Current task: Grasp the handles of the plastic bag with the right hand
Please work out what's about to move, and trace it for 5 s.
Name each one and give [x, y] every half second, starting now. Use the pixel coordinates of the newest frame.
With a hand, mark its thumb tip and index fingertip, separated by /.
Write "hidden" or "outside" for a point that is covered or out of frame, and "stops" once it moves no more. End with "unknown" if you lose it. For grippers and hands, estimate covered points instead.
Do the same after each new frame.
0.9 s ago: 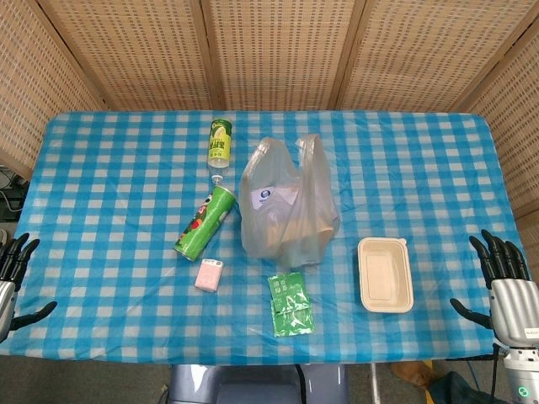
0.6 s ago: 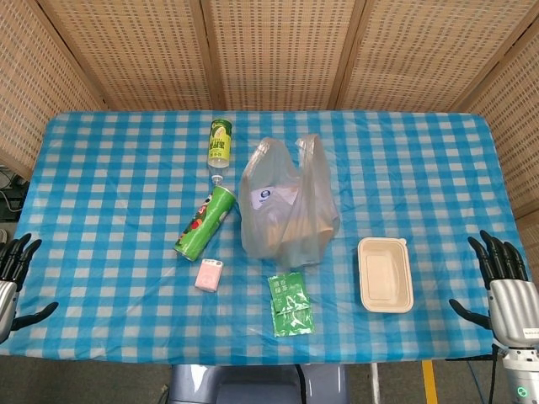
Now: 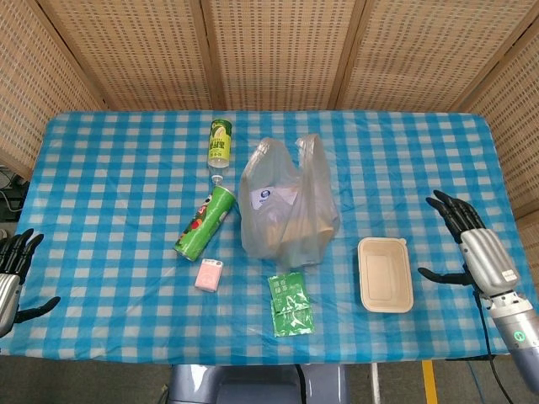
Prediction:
translucent plastic bag: [289, 206] [289, 206] [289, 206] [285, 206] [283, 210] [276, 210] [272, 211] [268, 213] [269, 214] [270, 209] [269, 206]
left robot hand: [59, 299]/[42, 236] [59, 291]/[42, 229] [57, 288]/[39, 226] [54, 285]/[33, 223] [52, 283]/[31, 221] [49, 282]/[27, 221] stops
right robot hand: [419, 270]/[427, 199] [369, 246]/[369, 162] [307, 245]/[303, 174] [281, 232]/[271, 162] [260, 217]/[248, 166] [231, 216]/[217, 164] [217, 217]/[205, 173] [208, 221]/[198, 185] [211, 215]/[200, 183] [214, 193]/[205, 159] [217, 179]/[210, 145]

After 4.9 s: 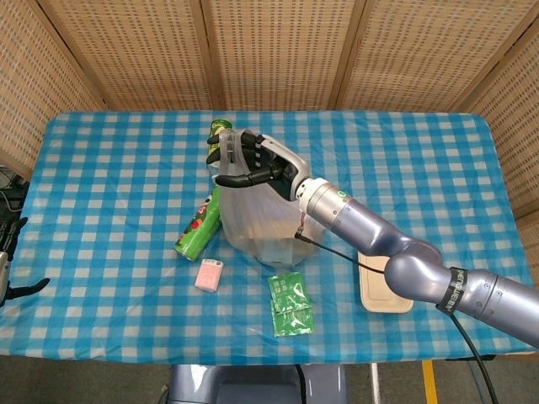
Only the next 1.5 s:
translucent plastic bag: [269, 205] [270, 209] [271, 213] [272, 216]
right robot hand: [216, 179]/[208, 141] [217, 177]/[216, 157] [221, 174]/[226, 169] [236, 168]/[243, 165]

